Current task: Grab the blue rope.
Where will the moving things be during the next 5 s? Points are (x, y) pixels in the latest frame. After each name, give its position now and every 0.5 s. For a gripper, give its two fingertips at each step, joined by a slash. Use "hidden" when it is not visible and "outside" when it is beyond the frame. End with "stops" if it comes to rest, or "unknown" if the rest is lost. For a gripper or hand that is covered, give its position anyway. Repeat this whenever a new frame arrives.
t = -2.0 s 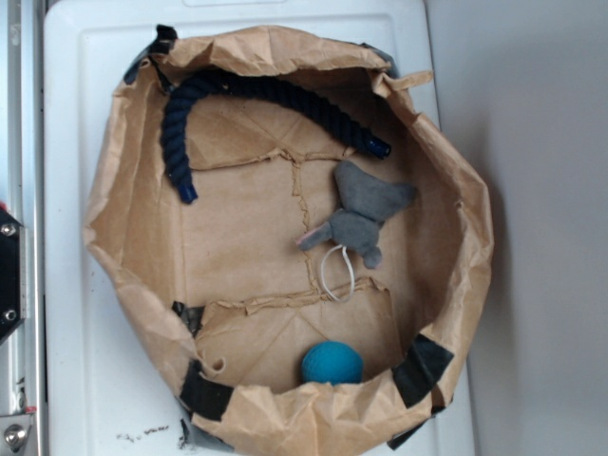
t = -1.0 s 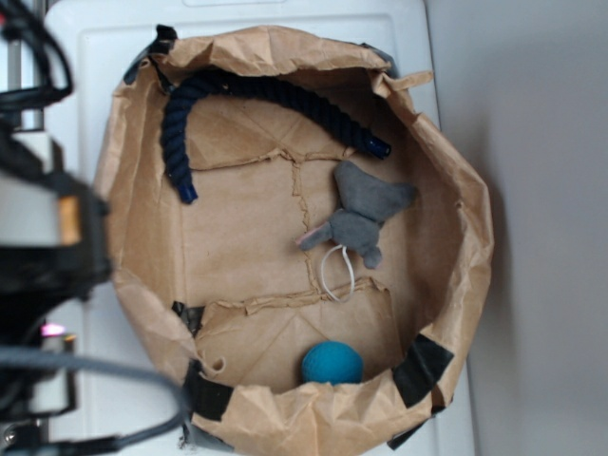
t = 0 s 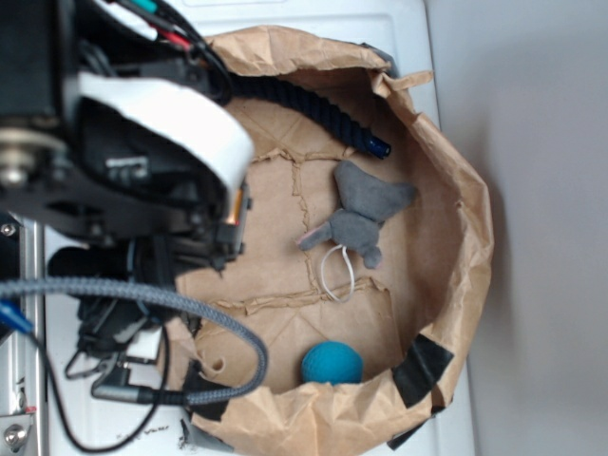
black robot gripper: (157, 313)/(179, 141) (174, 312)/(196, 141) (263, 304)/(285, 142) (273, 268)/(293, 125) (283, 232)/(300, 107) (282, 230)/(301, 106) (277, 225)/(303, 105) (312, 182)/(354, 91) (349, 175)/(383, 89) (348, 172)/(383, 88) (317, 147)/(355, 70)

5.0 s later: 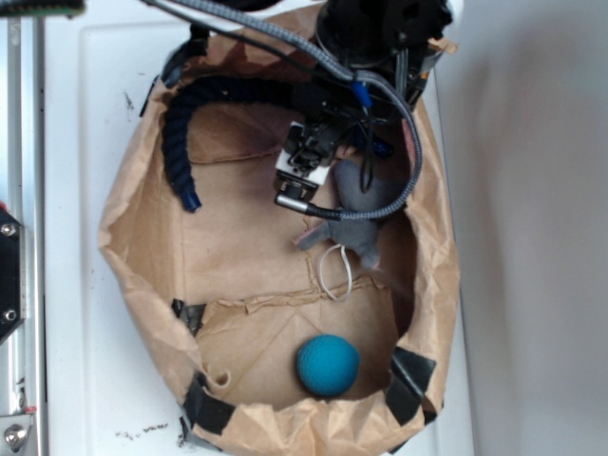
dark blue rope: (257, 122) (257, 122) (257, 122) (257, 122) (257, 122) (258, 126) (260, 131) (262, 134) stops
black robot gripper: (317, 147)/(355, 70) (285, 143)/(319, 65) (273, 144)/(298, 66) (271, 144)/(292, 66) (280, 151)/(299, 74) (292, 154)/(307, 91) (301, 150)/(314, 105) (305, 152)/(322, 109) (309, 159)/(330, 105) (314, 164)/(335, 107) (319, 165)/(337, 117)

